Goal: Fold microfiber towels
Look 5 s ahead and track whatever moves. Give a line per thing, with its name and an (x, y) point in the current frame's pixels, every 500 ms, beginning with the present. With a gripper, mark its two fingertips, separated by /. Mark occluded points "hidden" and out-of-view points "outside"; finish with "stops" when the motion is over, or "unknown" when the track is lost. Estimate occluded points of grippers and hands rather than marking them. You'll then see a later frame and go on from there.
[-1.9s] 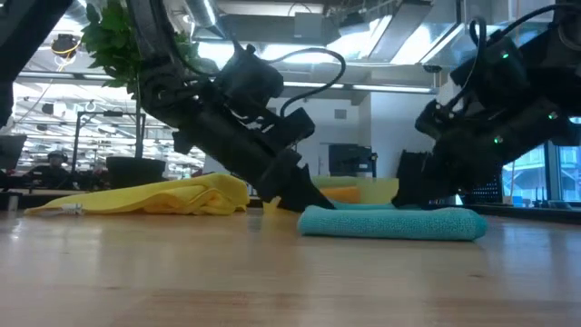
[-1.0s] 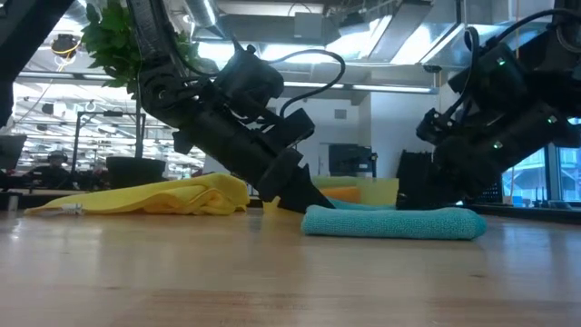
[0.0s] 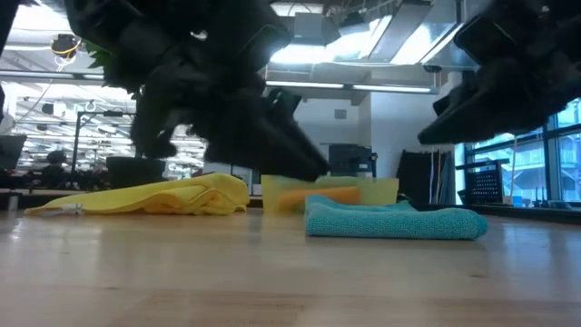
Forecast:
teal microfiber towel: (393, 220) (393, 220) (393, 220) (391, 219) (390, 219) (390, 219) (390, 219) (390, 219) (385, 203) (380, 187) (367, 183)
robot's left gripper: (327, 170)/(318, 176) (318, 185)/(299, 208) (329, 212)/(311, 239) (323, 214)/(310, 236) (318, 224)/(311, 235) (319, 224)/(311, 235) (319, 224)/(312, 235) (319, 225)/(313, 234) (313, 232)/(313, 232) (268, 209)/(268, 209) (241, 118)/(241, 118)
robot's right gripper: (429, 135)/(420, 138) (415, 92)/(395, 101) (441, 84)/(421, 92) (451, 111)/(432, 117) (483, 204)/(447, 193) (484, 252)/(446, 222) (469, 246)/(442, 218) (463, 250)/(446, 232) (457, 241)/(456, 240) (498, 214)/(496, 214) (522, 172)/(518, 172)

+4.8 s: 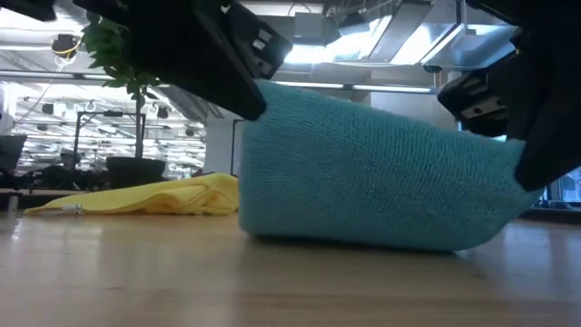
teal microfiber towel: (377, 177) (351, 191) (333, 201) (329, 202) (343, 183) (369, 175) (379, 202) (380, 199) (387, 180) (440, 208) (432, 213)
robot's left gripper: (251, 116)/(251, 116) (261, 155)/(261, 155) (250, 190)/(250, 190) (266, 174)/(266, 174) (267, 162)/(267, 162) (251, 74)/(251, 74) (277, 162)/(277, 162) (285, 165)/(285, 165) (288, 129)/(288, 129) (300, 139)/(300, 139) (305, 187)/(305, 187)
robot's right gripper: (534, 191)/(532, 191) (432, 142)/(431, 142) (390, 187)/(390, 187) (380, 167)/(380, 168) (388, 153)/(388, 153) (471, 105)/(469, 106) (469, 173)/(468, 173) (433, 199)/(432, 200) (449, 134)/(448, 135) (505, 170)/(505, 171) (480, 210)/(480, 210)

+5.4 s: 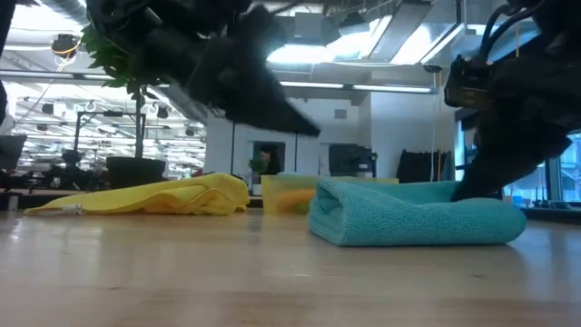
teal microfiber towel: (413, 213) (409, 213) (407, 214) (390, 214) (360, 213) (340, 213) stops
robot's left gripper: (314, 140)/(314, 140) (333, 91)/(330, 88) (350, 124)/(348, 122) (345, 211)/(344, 213) (317, 227)/(316, 230) (308, 180)/(305, 183) (307, 179)/(291, 192) (291, 202)/(270, 227) (302, 210)/(282, 243) (285, 222)/(269, 251) (287, 231)/(272, 252)
robot's right gripper: (457, 203)/(457, 203) (433, 172)/(434, 176) (429, 177)/(427, 178) (392, 219)/(393, 218) (359, 209)/(362, 208) (357, 210)/(361, 209) stops

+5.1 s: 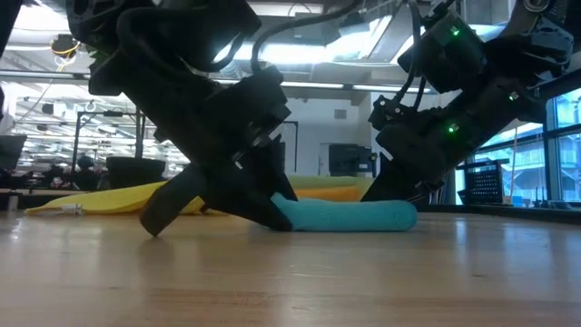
teal microfiber towel: (338, 213) (337, 212) (333, 209) (333, 207) (332, 195) (333, 194) (324, 186) (316, 177) (319, 162) (322, 147) (318, 156)
robot's left gripper: (285, 235)/(274, 251) (282, 246)/(282, 247) (292, 213)/(292, 213) (298, 208)/(298, 208) (302, 177)/(302, 177) (302, 177)/(302, 177) (298, 182)/(297, 183) (263, 92)/(259, 92) (257, 66)/(255, 67) (262, 65)/(262, 66) (261, 66)/(261, 67)
robot's right gripper: (357, 213)/(360, 213) (352, 164)/(353, 164) (386, 170)/(371, 161) (374, 224)/(361, 194) (361, 224)/(354, 192) (356, 214)/(353, 198) (340, 195)/(340, 193) (324, 150)/(324, 149) (332, 117)/(332, 117) (330, 117)/(330, 117) (321, 144)/(321, 144)

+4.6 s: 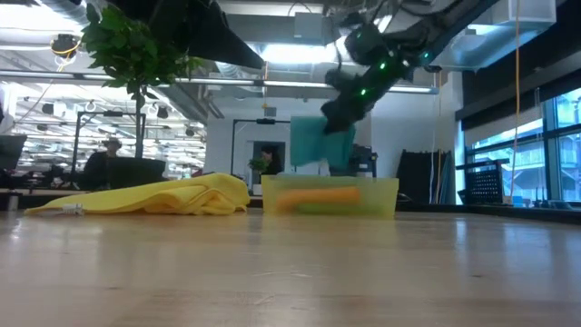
teal microfiber towel: (322, 144) (317, 159) (321, 167) (324, 172) (325, 173) (323, 173) stops
robot's left gripper: (262, 66)/(262, 66) (261, 66)/(261, 67) (261, 67)/(261, 66) (259, 70)/(259, 70) (259, 71)/(258, 70) (259, 70)/(258, 70) (259, 71)/(258, 71) (242, 103)/(241, 104) (159, 170)/(154, 174) (67, 182)/(54, 186) (48, 203)/(28, 216)
robot's right gripper: (327, 128)/(327, 128) (322, 147)/(322, 147) (329, 166)/(328, 165) (340, 163)/(336, 158) (306, 136)/(306, 138) (306, 185)/(307, 185) (305, 174)/(306, 174) (309, 100)/(309, 102) (305, 55)/(303, 57) (323, 58)/(319, 61) (329, 49)/(324, 53)

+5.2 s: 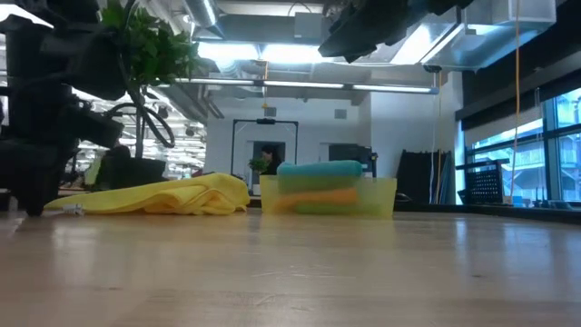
yellow microfiber towel: (162, 197) (163, 197) (166, 193) (186, 169) (213, 134) (218, 129) (218, 130) (218, 130) (216, 132) (225, 118) (307, 102)
robot's left gripper: (55, 202)/(40, 216) (66, 204)/(57, 219) (71, 210)/(71, 211) (145, 118)/(145, 118) (205, 27)/(205, 27) (206, 27)/(206, 27) (206, 28)/(206, 28) (206, 28)/(206, 28) (203, 30)/(203, 30) (178, 35)/(178, 35) outside
robot's right gripper: (328, 48)/(324, 52) (328, 48)/(324, 52) (320, 79)/(316, 82) (295, 105)/(293, 106) (265, 88)/(265, 90) (229, 148)/(239, 151) (222, 144)/(235, 149) (215, 169)/(228, 174) (231, 177)/(232, 176) (317, 60)/(317, 60) outside

